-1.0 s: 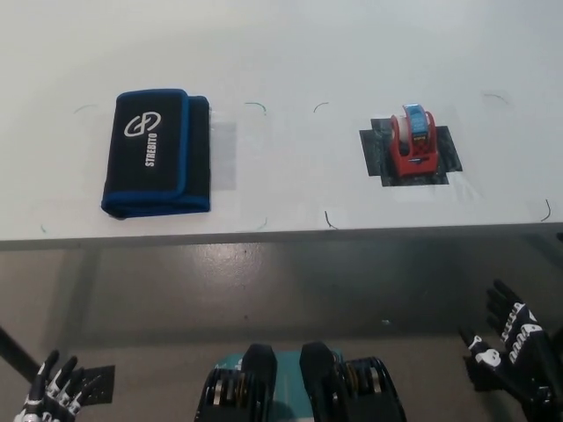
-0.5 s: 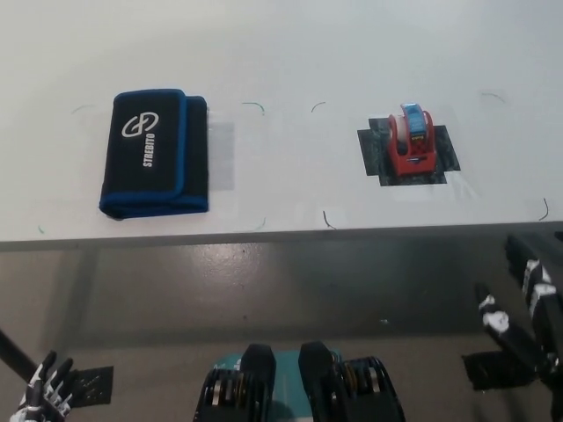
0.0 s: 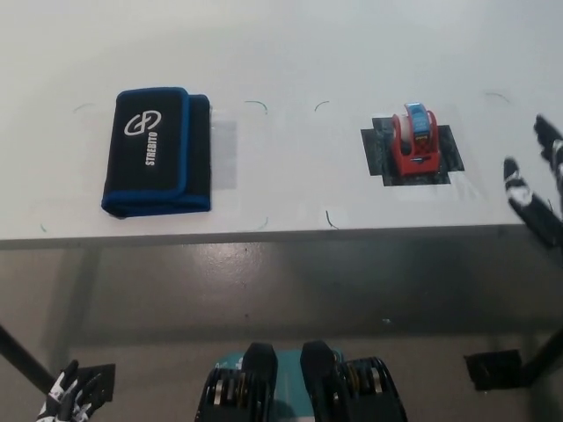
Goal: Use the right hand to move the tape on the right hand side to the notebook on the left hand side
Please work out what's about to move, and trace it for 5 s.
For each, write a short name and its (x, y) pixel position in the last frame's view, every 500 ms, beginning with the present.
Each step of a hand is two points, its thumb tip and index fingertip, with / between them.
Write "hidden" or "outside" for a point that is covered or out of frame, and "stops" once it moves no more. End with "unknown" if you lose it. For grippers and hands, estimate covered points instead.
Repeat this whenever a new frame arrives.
red tape dispenser: (413, 142) (413, 142) (413, 142) (413, 142) (410, 142) (369, 142) (308, 144) (290, 145) stops
left robot hand: (100, 389)/(76, 362) (115, 390)/(89, 352) (118, 386)/(93, 347) (121, 385)/(94, 345) (117, 382)/(93, 343) (115, 381)/(91, 343) (116, 388)/(92, 349) (117, 399)/(94, 359) (113, 410)/(95, 371) (110, 419)/(96, 375) (108, 420)/(99, 376)
right robot hand: (509, 159)/(539, 116) (523, 95)/(559, 56) (483, 150)/(532, 97) (433, 187)/(473, 122) (395, 186)/(434, 121) (353, 191)/(390, 126) (293, 204)/(325, 136) (271, 212)/(300, 143) (269, 216)/(296, 145) (307, 231)/(335, 154) (362, 290)/(402, 203)

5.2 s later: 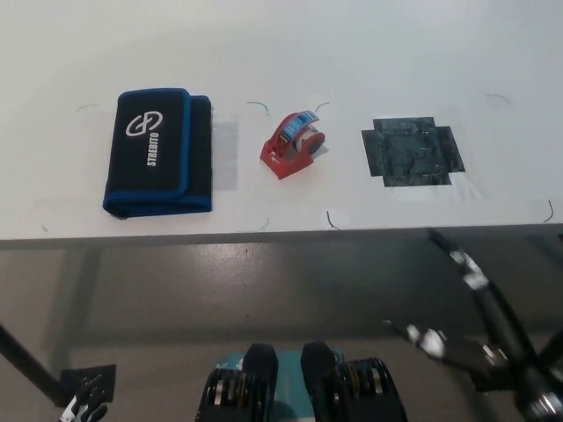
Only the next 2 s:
left robot hand: (106, 420)/(100, 376) (104, 420)/(97, 382) (107, 414)/(102, 377) (109, 411)/(100, 378) (112, 411)/(101, 378)
right robot hand: (385, 323)/(431, 232) (513, 389)/(561, 338) (501, 394)/(561, 356) stops

